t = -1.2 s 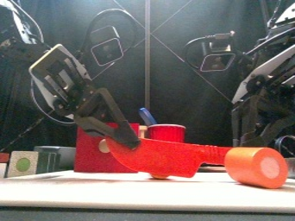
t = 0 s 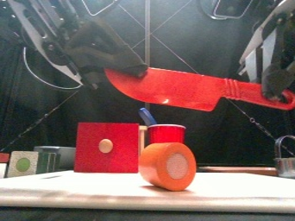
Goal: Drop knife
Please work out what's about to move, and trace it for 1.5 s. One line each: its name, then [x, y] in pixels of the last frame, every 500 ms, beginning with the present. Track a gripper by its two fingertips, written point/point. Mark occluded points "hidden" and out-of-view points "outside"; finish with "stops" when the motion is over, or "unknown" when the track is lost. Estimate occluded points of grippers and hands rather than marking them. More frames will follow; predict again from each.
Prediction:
red plastic knife: [191, 90] [194, 90] [211, 100] [239, 117]
large orange toy carrot piece: [167, 166] [202, 166] [227, 166] [245, 167]
left gripper: [146, 73]/[137, 79] [152, 78]/[143, 84] [157, 65]/[151, 80] [161, 38]/[160, 70]
right gripper: [272, 97]/[280, 98] [273, 90]/[283, 91] outside outside

